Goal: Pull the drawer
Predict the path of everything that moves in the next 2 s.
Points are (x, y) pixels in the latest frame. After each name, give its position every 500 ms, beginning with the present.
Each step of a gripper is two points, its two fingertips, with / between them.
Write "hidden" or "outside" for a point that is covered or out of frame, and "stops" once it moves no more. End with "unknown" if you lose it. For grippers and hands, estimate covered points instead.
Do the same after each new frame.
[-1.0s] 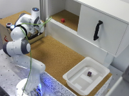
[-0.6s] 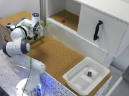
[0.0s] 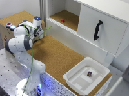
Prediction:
wooden drawer with black handle: (32, 38) (32, 38) (33, 39) (35, 40) (37, 41)
gripper: (39, 38)/(34, 33) (39, 39)/(34, 34) (38, 38)/(36, 35) (38, 37)/(37, 36) (42, 40)/(41, 39)

